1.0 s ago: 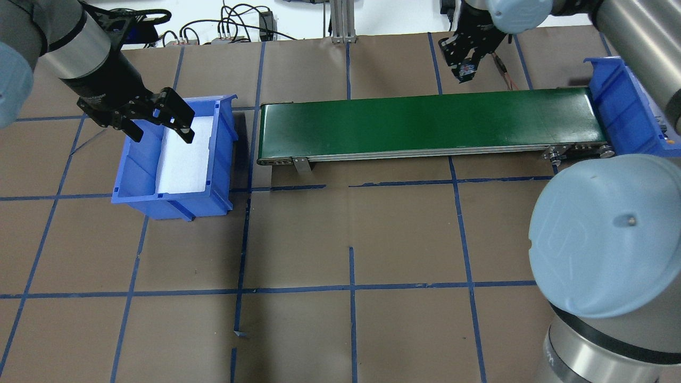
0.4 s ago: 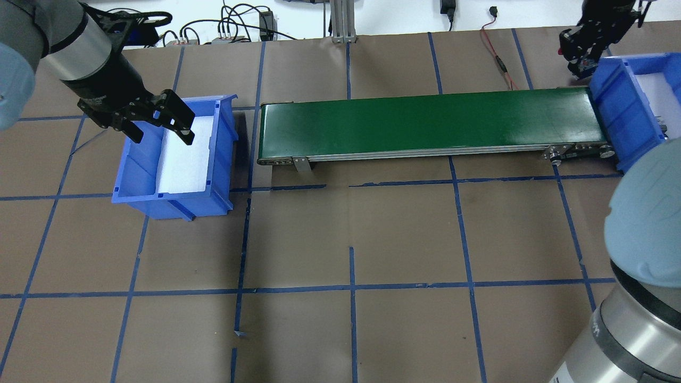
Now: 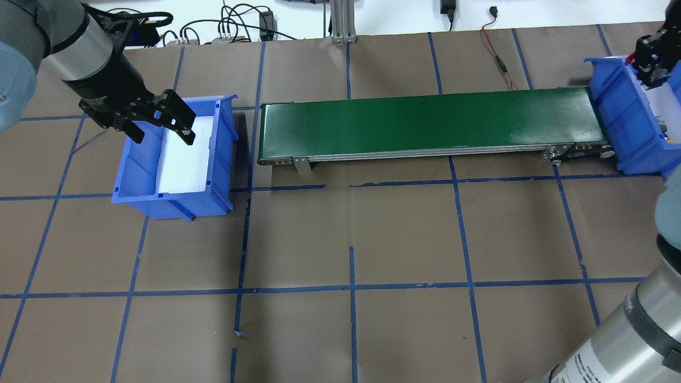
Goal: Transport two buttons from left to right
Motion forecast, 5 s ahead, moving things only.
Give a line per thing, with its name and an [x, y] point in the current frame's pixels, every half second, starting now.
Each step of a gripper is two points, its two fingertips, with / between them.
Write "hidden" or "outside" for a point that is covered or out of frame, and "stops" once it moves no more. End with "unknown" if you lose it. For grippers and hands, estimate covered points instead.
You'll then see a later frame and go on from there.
red-capped push button: [644, 69] [664, 67] [675, 67] [663, 71] [650, 75] [649, 82] [649, 83] [645, 88] stops
robot's right gripper: [643, 77]/[662, 72] outside [680, 77]/outside [660, 79]/[678, 75] [650, 83]/[667, 79] [649, 89]/[665, 86] [649, 91]/[664, 89] [646, 92]/[663, 89] [643, 91]/[665, 88] [660, 73]/outside [645, 33]/[676, 23]

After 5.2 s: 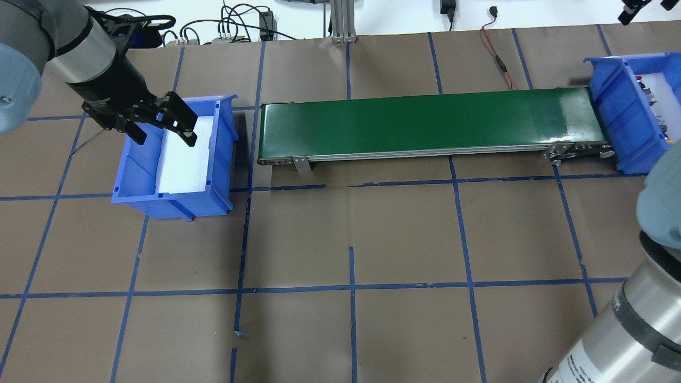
robot's left gripper: [147, 141]/[193, 143] [147, 141]/[193, 142] [147, 140]/[193, 141] [147, 140]/[193, 141] [147, 140]/[193, 141] [146, 140]/[193, 141] [146, 141]/[194, 139] [160, 146]/[211, 139] [165, 147]/[216, 139] stops
robot's right gripper: [626, 22]/[664, 9] [565, 11]/outside [511, 22]/[557, 3] [480, 39]/[534, 30] [465, 80]/[519, 74] [475, 105]/[531, 100] [483, 100]/[540, 94] [491, 98]/[550, 92] [486, 99]/[545, 94] stops

